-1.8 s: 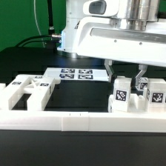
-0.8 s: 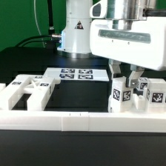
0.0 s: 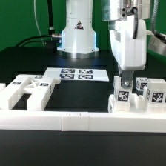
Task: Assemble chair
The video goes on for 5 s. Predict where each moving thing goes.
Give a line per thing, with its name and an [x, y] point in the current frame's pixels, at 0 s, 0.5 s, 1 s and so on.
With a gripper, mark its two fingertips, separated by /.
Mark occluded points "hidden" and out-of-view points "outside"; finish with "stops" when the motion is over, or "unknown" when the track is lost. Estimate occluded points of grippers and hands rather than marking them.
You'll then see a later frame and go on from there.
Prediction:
white chair leg: [123, 95] [123, 95] [123, 95] [122, 95] [122, 95] [122, 95] [122, 95] [121, 95] [121, 95] [121, 95] [118, 95]
white chair leg: [157, 95] [157, 96] [157, 96] [157, 96] [157, 96] [157, 96] [157, 96] [157, 96] [157, 95] [156, 95] [153, 96]
gripper: [124, 83]/[126, 86] [128, 84]/[123, 87] [128, 82]/[121, 88] [122, 82]/[129, 88] [117, 82]/[141, 87] [110, 83]/[142, 87] [111, 85]/[131, 86] [114, 85]/[128, 86] [115, 83]/[124, 86] [120, 83]/[122, 86] [118, 82]/[116, 85]

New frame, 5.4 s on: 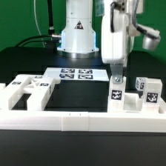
gripper: [120, 78]/[118, 84] [122, 66]/[120, 71] [117, 66]/[120, 71] [109, 65]/[122, 70] [107, 66]/[134, 69] [102, 69]/[135, 71] [100, 70]/[132, 71] [94, 85]/[125, 87] [93, 87]/[125, 89] [94, 99]/[124, 102] [94, 105]/[124, 108]

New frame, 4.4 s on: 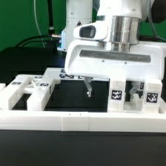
white chair leg: [117, 94] [117, 94] [117, 94] [117, 93] [109, 72] [98, 68] [91, 71] [81, 81] [75, 87] [78, 87] [79, 90]
white chair leg: [152, 96] [152, 96] [152, 96] [152, 96] [145, 75] [134, 70] [126, 72] [115, 84] [107, 91] [106, 90] [98, 98]
white chair seat: [132, 106] [132, 106] [132, 106] [131, 105] [122, 88] [113, 80] [107, 78] [98, 80] [94, 77] [97, 76] [102, 79]
gripper: [95, 97]/[126, 100] [94, 105]/[124, 108] [98, 106]/[117, 109] [106, 107]/[108, 107] [97, 87]/[99, 87] [88, 80]/[90, 80] [84, 74]/[86, 74] [74, 75]/[75, 75] [73, 74]/[74, 75] [73, 71]/[78, 72] [59, 69]/[85, 70]

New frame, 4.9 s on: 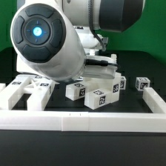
gripper: [62, 71]/[83, 73] [46, 60]/[73, 59] [44, 57]/[71, 57] [27, 63]/[56, 61] [19, 68]/[49, 68] [14, 73]/[45, 74] [23, 85]/[53, 86] [26, 86]/[56, 86] [27, 92]/[57, 92] [25, 98]/[54, 98] [26, 102]/[54, 102]

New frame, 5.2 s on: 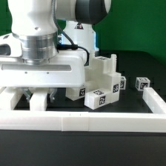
white chair backrest: [30, 90] [30, 78] [31, 63] [36, 49] [52, 40] [77, 30] [97, 32] [108, 39] [106, 42] [107, 44] [108, 46]
gripper: [29, 102]/[50, 102] [36, 100]/[48, 100] [35, 70]/[48, 70] [39, 60]/[52, 60] [44, 46]/[56, 47] [64, 37]/[73, 38] [92, 38]/[101, 40] [100, 43]/[109, 45] [98, 49]/[107, 51] [97, 52]/[106, 54] [102, 52]/[112, 55]

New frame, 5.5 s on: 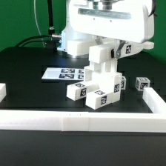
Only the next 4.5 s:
white chair leg: [80, 90] [80, 90] [78, 89] [77, 89] [77, 86] [77, 80] [77, 80] [76, 81] [75, 81] [74, 85]
white chair leg: [100, 98] [99, 98] [98, 98] [96, 97] [97, 94] [93, 89] [93, 89] [92, 89] [88, 90] [86, 93]
white chair seat: [103, 79] [103, 79] [101, 78] [100, 78] [102, 77] [104, 77] [104, 77] [103, 77] [101, 77] [98, 78]
white chair backrest: [110, 48] [110, 51] [108, 55] [106, 63] [109, 64] [113, 64] [113, 64] [113, 64] [111, 64] [108, 64]
gripper: [103, 54]/[113, 57] [102, 58]/[112, 61] [101, 62]/[111, 64] [99, 70]/[109, 73] [92, 68]/[112, 74] [87, 69]/[109, 75] [86, 53]/[109, 58] [89, 39]/[112, 42] [87, 50]/[108, 54] [83, 53]/[104, 57]

